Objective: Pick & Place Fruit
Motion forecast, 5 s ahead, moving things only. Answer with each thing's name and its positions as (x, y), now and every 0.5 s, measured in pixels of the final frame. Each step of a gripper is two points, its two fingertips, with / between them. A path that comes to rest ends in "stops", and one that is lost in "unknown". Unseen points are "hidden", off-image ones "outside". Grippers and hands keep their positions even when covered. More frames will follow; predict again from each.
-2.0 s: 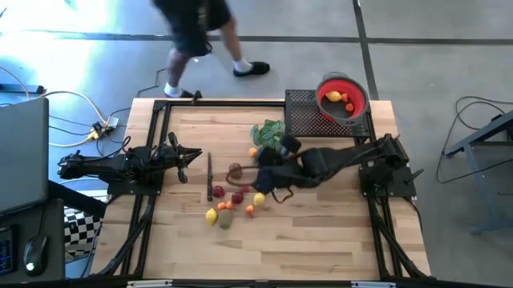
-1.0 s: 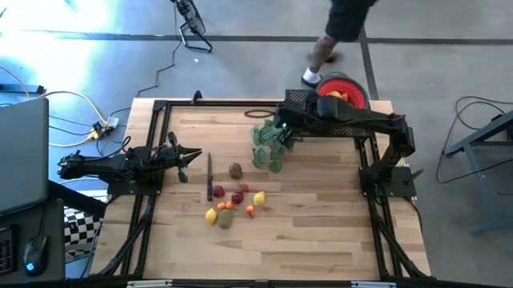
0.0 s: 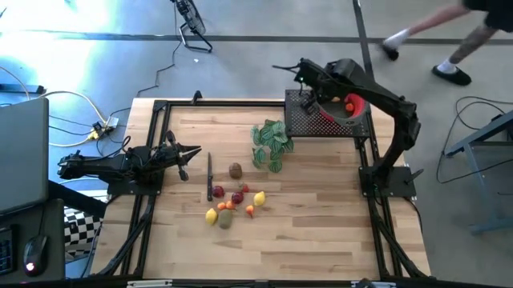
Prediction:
small orange fruit: hidden hidden hidden hidden hidden (334, 113) (341, 112) (345, 112) stops
robot's right gripper: (322, 94)/(322, 94) (330, 90)/(330, 90) (337, 99)/(337, 99) (339, 106)/(339, 106) (340, 105)/(341, 105) (339, 103)/(346, 101) (338, 91)/(341, 90) (300, 92)/(300, 92) (267, 124)/(267, 123) (264, 128)/(264, 128) (260, 131)/(260, 131)

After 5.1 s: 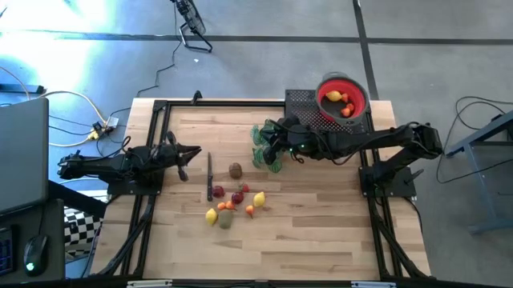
robot's left gripper: (201, 148)/(201, 150) (203, 160)/(203, 162) (203, 156)/(203, 156) (208, 161)/(208, 161) (216, 167)/(216, 167) (210, 182)/(210, 182) (202, 190)/(202, 190) (195, 190)/(200, 192) (195, 183)/(205, 186) (199, 186)/(210, 189) (202, 187)/(213, 191)

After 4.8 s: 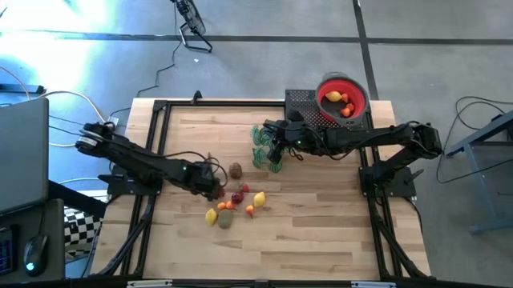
black knife: (210, 177) (210, 177) (212, 177) (214, 177) (215, 177) (214, 176) (214, 176) (214, 176) (213, 173) (210, 158) (221, 140)
robot's left gripper: (200, 187)/(211, 190) (203, 185)/(214, 188) (202, 188)/(213, 191) (204, 189)/(210, 191) (205, 190)/(209, 190) (205, 189)/(208, 191) (205, 190)/(208, 191) (204, 190)/(208, 191) (201, 188)/(205, 189) (196, 174)/(199, 175) (208, 153)/(212, 155)
robot's right gripper: (265, 132)/(265, 131) (266, 132)/(266, 132) (266, 132)/(266, 132) (266, 132)/(266, 132) (266, 132)/(266, 132) (266, 132)/(266, 132) (266, 133)/(266, 132) (266, 133)/(266, 132) (269, 135)/(270, 135) (275, 144)/(275, 144) (293, 132)/(293, 132)

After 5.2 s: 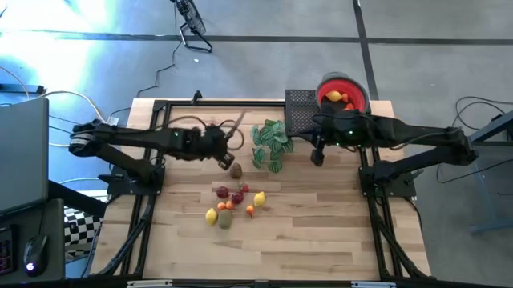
black knife: (233, 130) (261, 110) (261, 102) (251, 100) (247, 103) (248, 105) (248, 104) (255, 109) stops
robot's left gripper: (222, 142)/(225, 145) (251, 124)/(252, 128) (252, 114)/(254, 118) (246, 105)/(246, 109) (245, 112)/(244, 115) (244, 115)/(242, 119) (244, 115)/(242, 119) (251, 117)/(250, 121) stops
robot's right gripper: (296, 135)/(296, 135) (288, 135)/(288, 135) (285, 132)/(285, 132) (263, 133)/(263, 133) (257, 118)/(257, 118) (247, 124)/(251, 112) (244, 119)/(248, 107) (244, 120)/(248, 109) (245, 118)/(247, 111) stops

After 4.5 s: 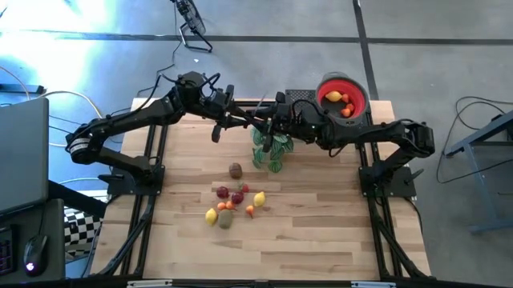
black knife: (256, 109) (256, 109) (256, 109) (256, 109) (258, 102) (273, 82) (285, 78) (292, 90) (298, 102) (302, 108) (303, 112)
robot's left gripper: (251, 118)/(250, 122) (251, 118)/(250, 122) (252, 114)/(250, 122) (252, 112)/(250, 125) (229, 103)/(226, 117) (224, 115)/(222, 128) stops
robot's right gripper: (245, 116)/(246, 113) (245, 117)/(246, 113) (245, 116)/(246, 113) (245, 117)/(246, 113) (250, 111)/(252, 108) (269, 90)/(272, 87) (282, 89)/(284, 87) (296, 98)/(299, 97) (300, 108)/(303, 107) (305, 113)/(307, 111) (307, 116)/(310, 115)

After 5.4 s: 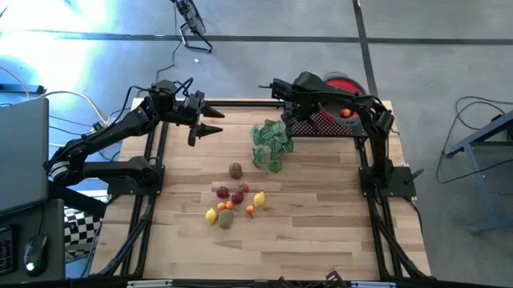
robot's right gripper: (306, 117)/(310, 115) (305, 117)/(310, 114) (300, 110)/(304, 108) (289, 105)/(289, 105) (276, 108)/(276, 108) (254, 122)/(254, 122) (251, 115)/(251, 115) (258, 111)/(258, 111) (273, 125)/(273, 125) (283, 132)/(283, 132) (281, 140)/(281, 140)

